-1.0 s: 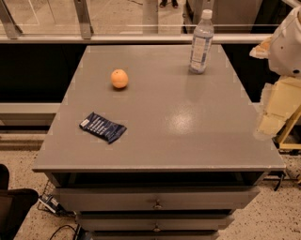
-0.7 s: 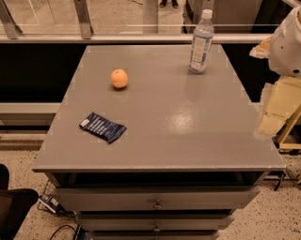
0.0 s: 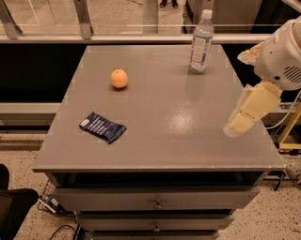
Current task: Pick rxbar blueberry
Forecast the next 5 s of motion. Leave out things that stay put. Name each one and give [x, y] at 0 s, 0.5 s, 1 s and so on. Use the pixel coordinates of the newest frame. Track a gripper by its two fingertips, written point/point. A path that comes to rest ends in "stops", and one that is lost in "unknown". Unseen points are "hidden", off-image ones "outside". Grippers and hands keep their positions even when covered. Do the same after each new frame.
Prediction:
robot gripper: [227, 133]/[238, 57] [190, 137]/[212, 63] [154, 147]/[183, 72] [125, 144]/[164, 72] [110, 142]/[154, 68] [103, 142]/[145, 71] [91, 148]/[134, 81] [82, 155]/[125, 91] [76, 161]/[118, 99] [81, 156]/[119, 103] [90, 143]/[118, 106]

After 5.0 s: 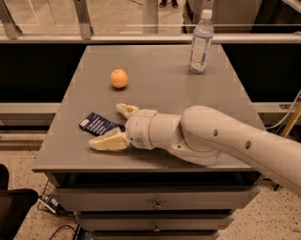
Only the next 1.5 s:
robot gripper: [90, 143]/[118, 106] [94, 132]/[107, 114] [94, 130]/[104, 115] [94, 130]/[103, 115]

